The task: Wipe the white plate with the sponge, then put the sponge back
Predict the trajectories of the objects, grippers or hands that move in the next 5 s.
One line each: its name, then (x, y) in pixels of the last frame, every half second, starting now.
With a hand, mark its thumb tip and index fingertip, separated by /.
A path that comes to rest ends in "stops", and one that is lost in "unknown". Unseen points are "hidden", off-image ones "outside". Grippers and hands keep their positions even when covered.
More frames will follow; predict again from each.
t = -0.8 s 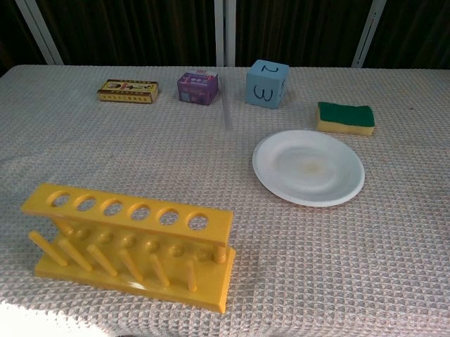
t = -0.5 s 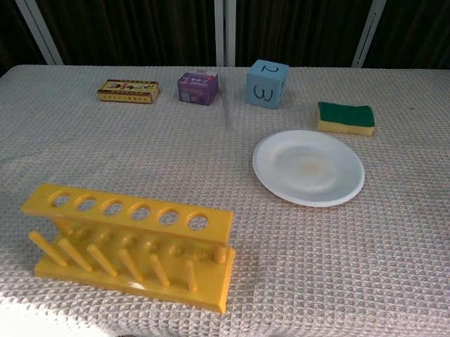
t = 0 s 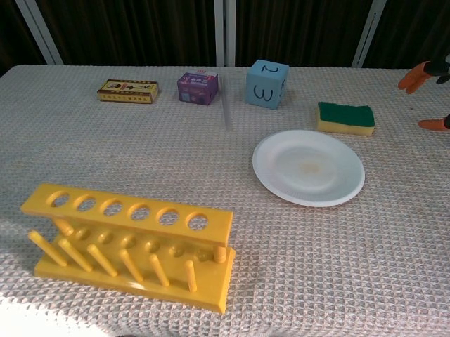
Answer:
green and yellow sponge: (345, 119) (346, 119) (343, 118) (350, 100) (350, 123) (343, 148) (317, 151) (315, 147) (329, 156) (283, 152) (340, 143)
robot hand with orange fingertips: (419, 124)/(399, 88) (370, 130)/(355, 103) (356, 127)/(346, 107) (362, 101)/(349, 91) (362, 117)/(344, 111) (353, 138)/(333, 134) (326, 140)/(307, 137) (323, 138)/(305, 133) (335, 146)/(317, 143) (285, 143)/(268, 138) (347, 133)/(329, 128)

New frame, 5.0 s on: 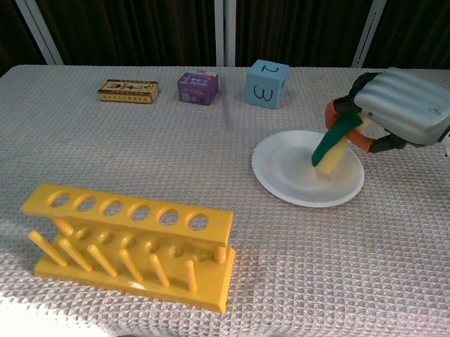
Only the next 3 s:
green and yellow sponge: (340, 143) (302, 145) (312, 120) (350, 87) (331, 101) (328, 113) (328, 113)
robot hand with orange fingertips: (347, 133)/(329, 128) (307, 136)/(290, 132) (317, 113)/(301, 108) (358, 84)/(344, 72) (347, 102)/(336, 68) (370, 110)/(361, 45) outside

